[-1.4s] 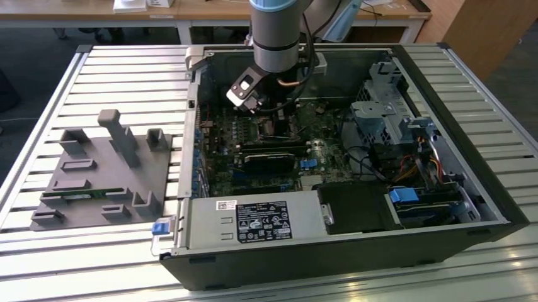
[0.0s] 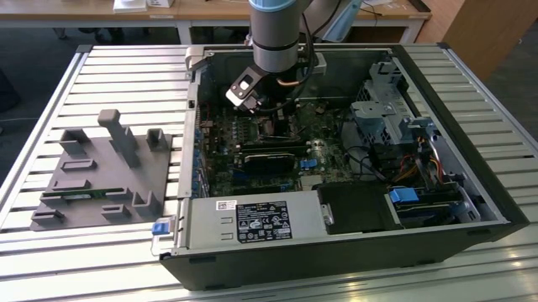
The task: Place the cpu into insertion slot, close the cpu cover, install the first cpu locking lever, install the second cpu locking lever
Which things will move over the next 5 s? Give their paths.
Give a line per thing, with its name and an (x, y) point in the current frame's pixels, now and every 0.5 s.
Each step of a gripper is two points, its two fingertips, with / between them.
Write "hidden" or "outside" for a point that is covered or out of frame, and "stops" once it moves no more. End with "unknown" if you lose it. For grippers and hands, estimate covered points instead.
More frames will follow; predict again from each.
gripper: (277, 140)/(275, 125) (278, 140)/(275, 125) (278, 141)/(275, 124) (278, 140)/(275, 123) (278, 138)/(275, 121) (278, 136)/(275, 122) (277, 133)/(276, 125) (277, 130)/(276, 128) stops

